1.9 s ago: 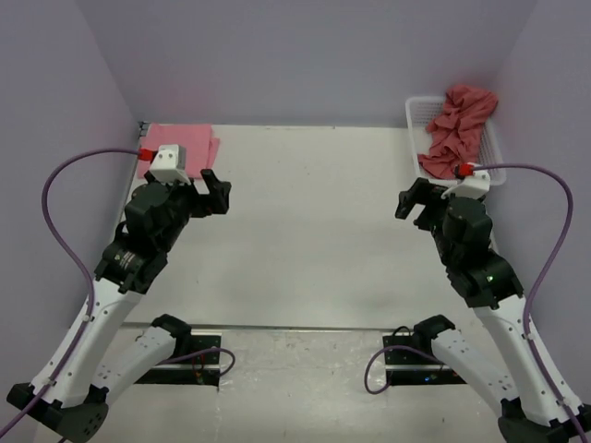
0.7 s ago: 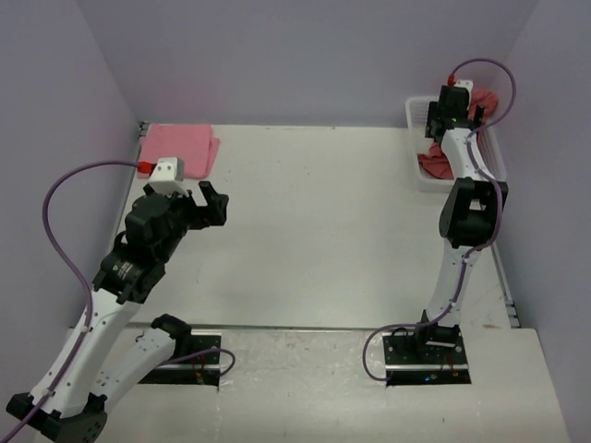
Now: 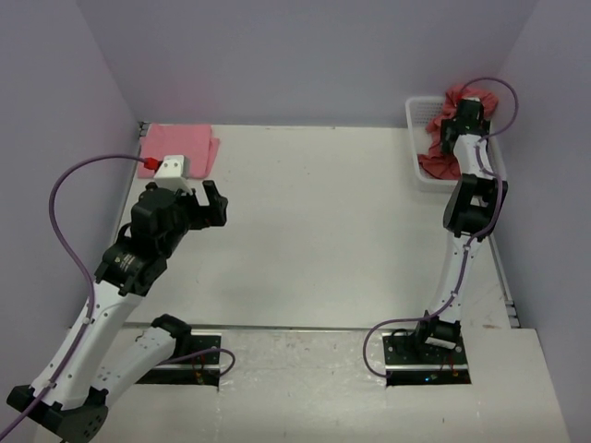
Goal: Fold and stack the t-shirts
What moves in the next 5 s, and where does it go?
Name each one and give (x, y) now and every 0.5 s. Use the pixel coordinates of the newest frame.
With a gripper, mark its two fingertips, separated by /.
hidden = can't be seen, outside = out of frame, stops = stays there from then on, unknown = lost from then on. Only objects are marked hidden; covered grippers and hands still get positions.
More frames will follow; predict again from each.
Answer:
red t-shirt: (458, 132) (457, 132) (432, 107) (396, 73) (372, 212) (346, 230) stops
robot's left gripper: (191, 200)/(227, 199) (192, 203)/(227, 201) (202, 219)/(235, 218) (203, 212)/(235, 211) (192, 189)/(225, 187) (217, 197)/(245, 199) (289, 238)/(311, 246) (291, 203)/(323, 213) (313, 199)/(340, 208) (330, 202)/(351, 211) (339, 209)/(350, 213)
robot's right gripper: (453, 148)/(479, 149) (471, 139)/(471, 139) (427, 51)/(427, 51) outside (356, 128)/(357, 127) (326, 144)/(362, 134) (364, 209)/(394, 210) (371, 211)/(397, 216) (378, 207)/(406, 213) (402, 201)/(430, 212) (403, 202)/(430, 213)

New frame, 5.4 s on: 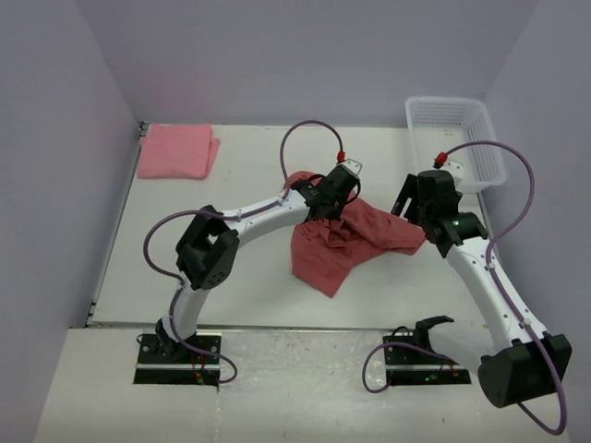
red t-shirt: (344, 231) (344, 234) (344, 234) (343, 235) (342, 236) (341, 234) (338, 225) (310, 213) (305, 217) (309, 220) (312, 238)
robot's left gripper: (333, 209)/(333, 209) (320, 189)/(320, 189) (318, 192)/(318, 192) (314, 190)/(314, 190) (316, 191)/(316, 191) (304, 182)/(304, 182) (253, 174)/(253, 174) (175, 150)/(175, 150) (133, 145)/(133, 145) (140, 138)/(140, 138) (77, 158)/(77, 158)
robot's right gripper: (400, 204)/(427, 214) (360, 205)/(388, 212) (322, 201)/(343, 202) (322, 208)/(338, 208) (320, 214)/(323, 214) (338, 192)/(338, 192) (369, 175)/(369, 175) (436, 142)/(436, 142) (480, 139)/(480, 139) (486, 130)/(486, 130) (530, 157)/(530, 157)

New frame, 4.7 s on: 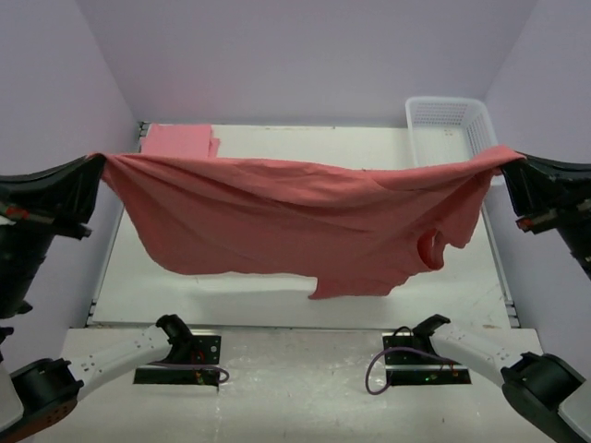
red t-shirt: (307, 219) (314, 247) (318, 217) (303, 174) (302, 178) stops
robot's left gripper: (110, 150)/(110, 150) (121, 134)/(121, 134) (212, 106)/(212, 106) (192, 104)/(222, 104) (177, 109)/(211, 101) (197, 218)/(221, 210) (197, 229)/(220, 219) (195, 237)/(217, 225) (199, 237)/(215, 228) (201, 230)/(204, 228) (202, 229)/(212, 224)
robot's right gripper: (497, 143)/(497, 143) (505, 126)/(505, 126) (385, 69)/(385, 69) (365, 83)/(394, 75) (380, 134)/(416, 135) (370, 209)/(401, 212) (369, 204)/(400, 207) (369, 203)/(400, 206) (371, 201)/(402, 204) (372, 203)/(404, 206) (375, 203)/(407, 206)

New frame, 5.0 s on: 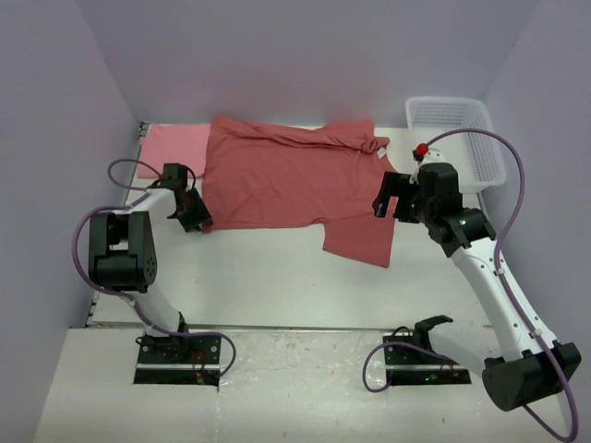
red t-shirt: (302, 182) (302, 182) (302, 182) (300, 185) (298, 188) (297, 188) (297, 188) (296, 188) (295, 187) (300, 163) (321, 182)
robot's left gripper: (202, 229)/(211, 223) (204, 235)/(213, 229) (209, 230)/(209, 230) (196, 223)/(196, 223) (195, 233)/(195, 233) (192, 230)/(192, 230) (191, 228)/(191, 228) (192, 229)/(192, 229) (192, 230)/(192, 230) (181, 177)/(181, 177) (142, 118)/(142, 118)
robot's right gripper: (375, 203)/(407, 206) (375, 202)/(408, 206) (376, 203)/(408, 207) (377, 236)/(403, 253) (371, 254)/(392, 276) (372, 254)/(388, 277) (372, 255)/(384, 272) (379, 267)/(380, 268) (383, 240)/(383, 240) (418, 138)/(418, 138) (516, 133)/(516, 133)

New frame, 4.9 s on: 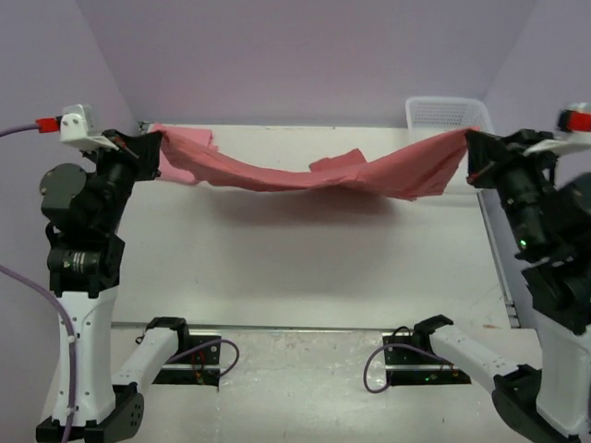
red t-shirt: (323, 171) (316, 210) (305, 139) (309, 95) (296, 192) (301, 188) (288, 144) (313, 117) (290, 211) (293, 167) (300, 111)
robot's left gripper: (159, 131)/(159, 131) (151, 74)/(151, 74) (180, 70)/(180, 70) (141, 67)/(141, 67) (76, 68)/(76, 68) (169, 72)/(169, 72) (175, 48)/(175, 48) (142, 72)/(142, 72) (156, 83)/(156, 83) (220, 55)/(220, 55) (200, 60)/(200, 60)
robot's right gripper: (471, 127)/(471, 127) (498, 64)/(498, 64) (405, 43)/(405, 43) (463, 46)/(463, 46) (507, 33)/(507, 33) (437, 30)/(437, 30) (384, 41)/(384, 41) (473, 78)/(473, 78) (445, 81)/(445, 81) (385, 41)/(385, 41) (389, 49)/(389, 49)

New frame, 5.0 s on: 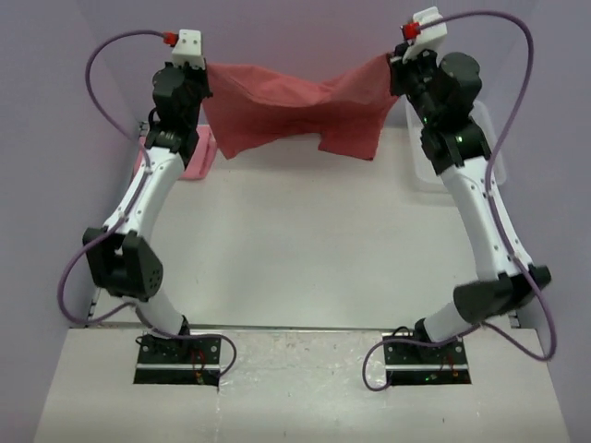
red t-shirt: (300, 108) (318, 209) (301, 246) (300, 119) (319, 128) (319, 181) (297, 235) (297, 228) (303, 213) (303, 218) (303, 221)
robot's left gripper: (199, 62)/(199, 62) (154, 132)/(154, 132) (225, 112)/(225, 112) (203, 45)/(203, 45) (131, 45)/(131, 45) (64, 49)/(64, 49) (219, 128)/(219, 128) (210, 145)/(210, 145) (207, 147)/(207, 147) (203, 148)/(203, 148) (201, 164)/(201, 164)
robot's right gripper: (389, 53)/(389, 53) (472, 150)/(472, 150) (377, 79)/(377, 79) (399, 6)/(399, 6) (509, 16)/(509, 16) outside (399, 71)/(399, 71) (384, 117)/(384, 117) (381, 114)/(381, 114) (384, 137)/(384, 137) (385, 156)/(385, 156)

